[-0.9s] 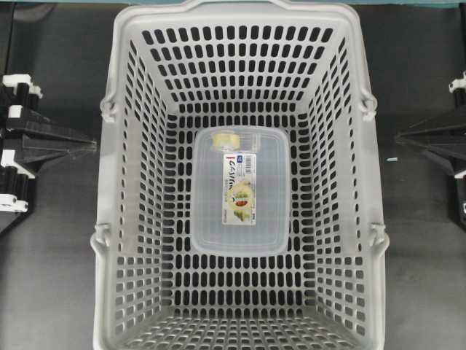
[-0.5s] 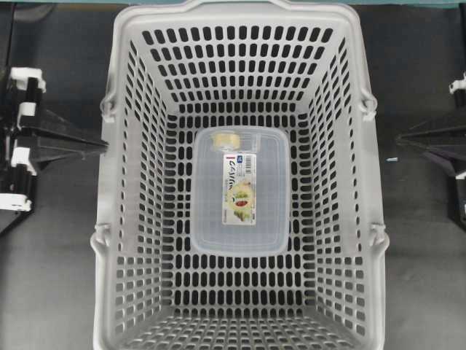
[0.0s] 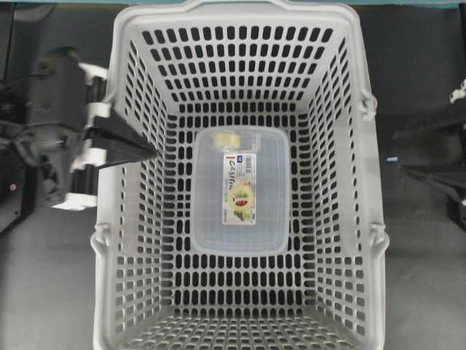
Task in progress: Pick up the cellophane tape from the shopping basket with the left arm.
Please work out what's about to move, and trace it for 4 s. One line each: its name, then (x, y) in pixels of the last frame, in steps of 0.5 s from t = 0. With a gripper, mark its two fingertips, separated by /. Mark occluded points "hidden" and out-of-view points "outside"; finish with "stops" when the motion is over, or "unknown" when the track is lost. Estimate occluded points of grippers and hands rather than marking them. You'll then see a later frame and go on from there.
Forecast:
yellowish cellophane tape roll: (240, 197) (240, 197) (240, 197) (240, 197) (240, 197) (242, 190) (243, 178) stops
robot's left gripper: (157, 151)/(156, 156) (197, 150)/(196, 173) (241, 161)/(237, 215) (247, 172)/(242, 223) (242, 176)/(237, 223) (248, 180)/(245, 212) (238, 151)/(234, 190) (246, 156)/(242, 195) (247, 157)/(243, 196)
robot's right gripper: (413, 175)/(408, 127) (420, 185)/(412, 122) (422, 185)/(413, 122) stops

